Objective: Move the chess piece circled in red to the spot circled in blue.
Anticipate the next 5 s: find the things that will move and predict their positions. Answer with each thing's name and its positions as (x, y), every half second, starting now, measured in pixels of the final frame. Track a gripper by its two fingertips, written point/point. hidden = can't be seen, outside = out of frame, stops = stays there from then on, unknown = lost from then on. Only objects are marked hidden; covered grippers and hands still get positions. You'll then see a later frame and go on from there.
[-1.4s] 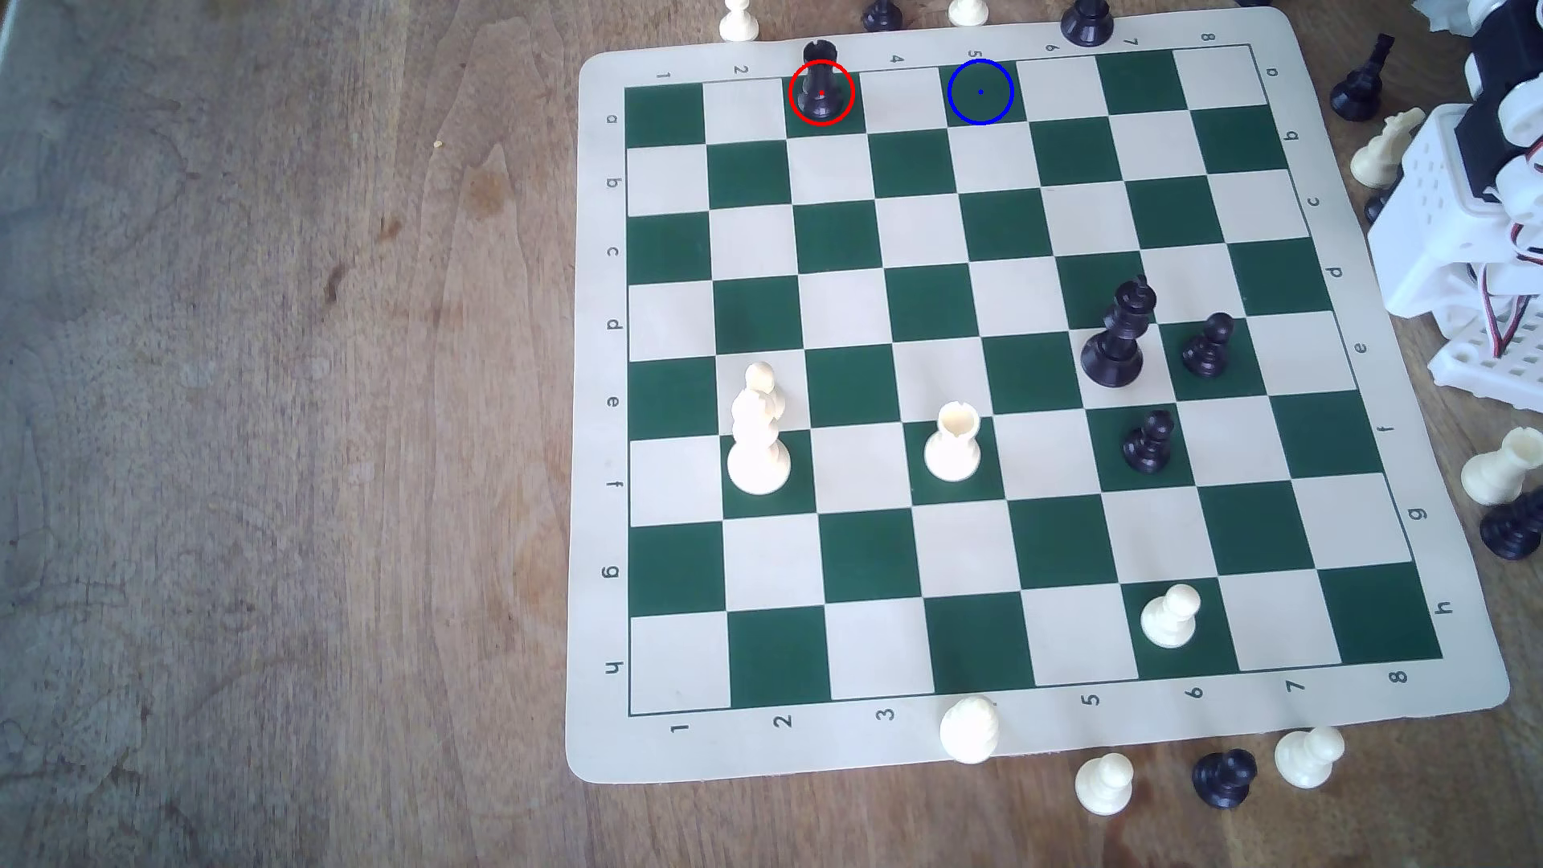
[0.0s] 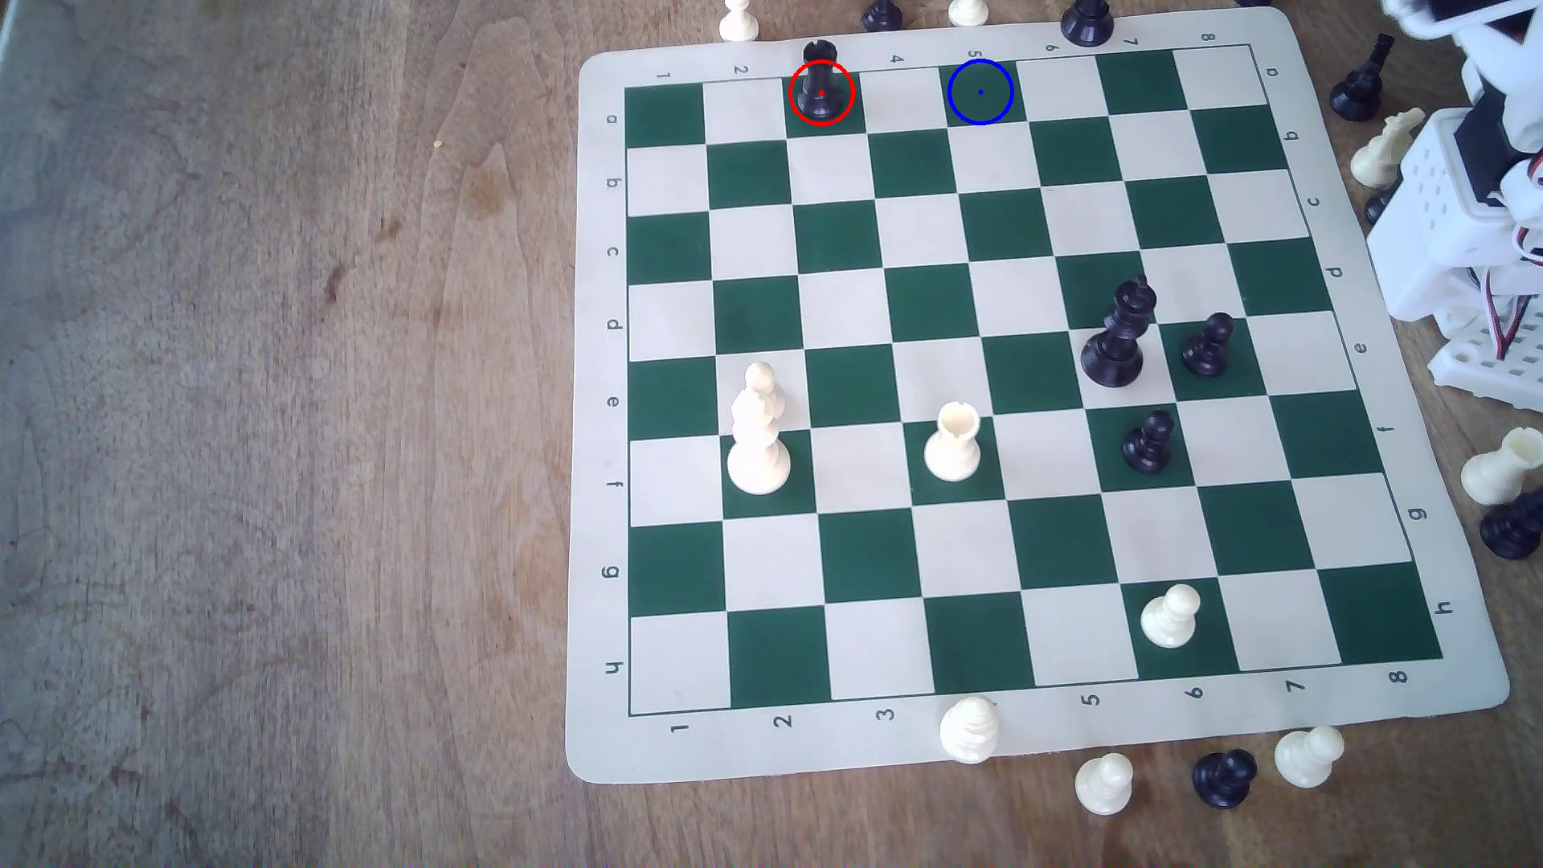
gripper: outside outside outside outside/(819, 19) (823, 36)/(807, 67) (827, 45)/(810, 75) (822, 52)/(805, 82) (819, 54)/(808, 72) (814, 65)/(808, 74) (821, 33)/(815, 43) outside

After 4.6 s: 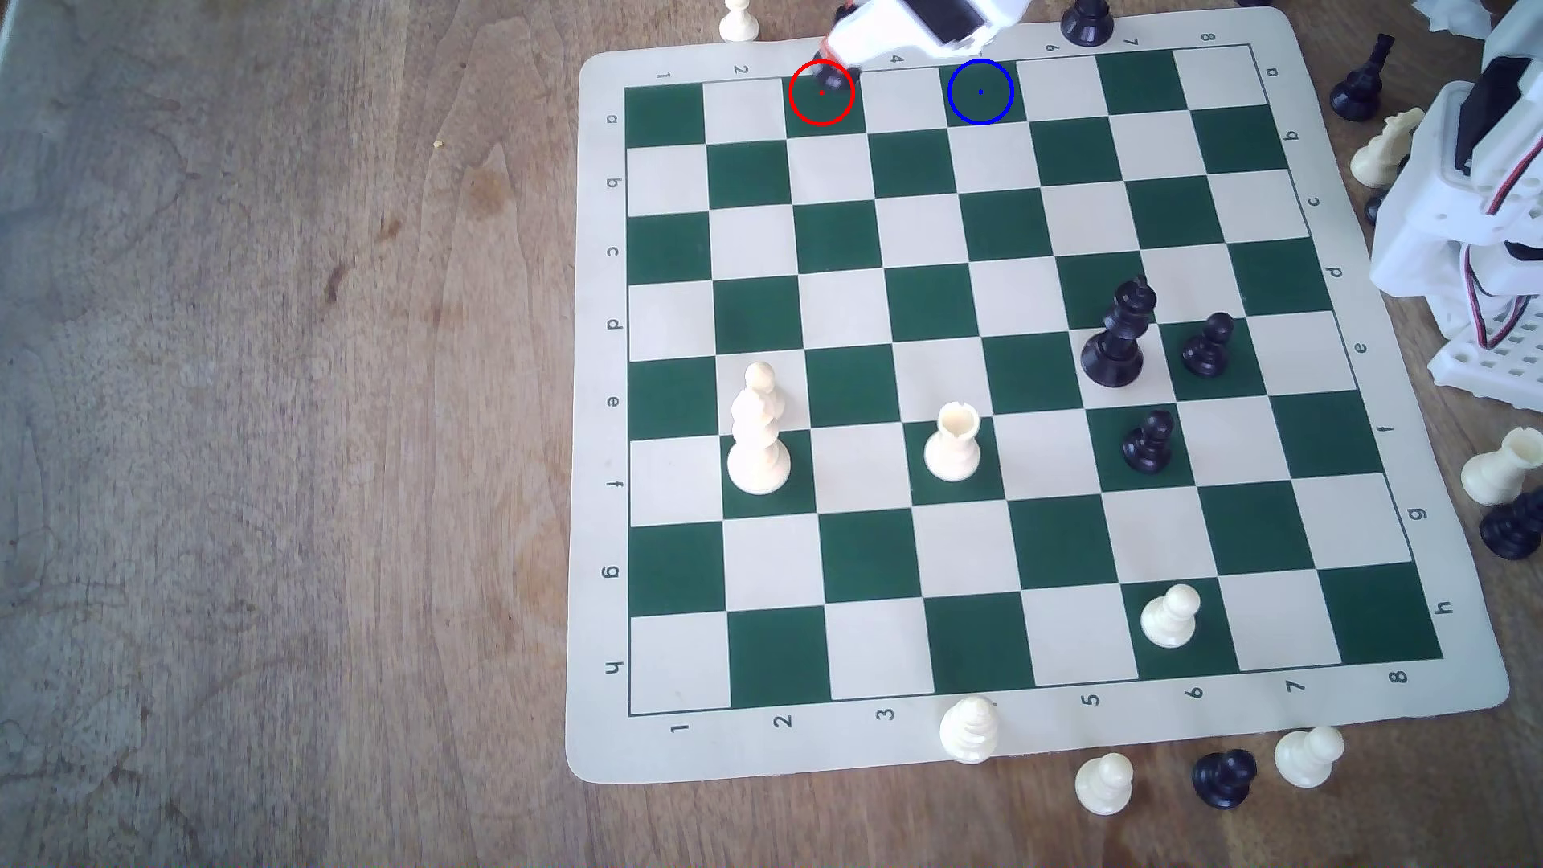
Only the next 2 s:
black chess rook: (834, 53) hidden hidden hidden (984, 72)
gripper: (830, 28)/(825, 38) outside (973, 23)/(969, 34) (975, 51)/(970, 62) (972, 51)/(967, 62)

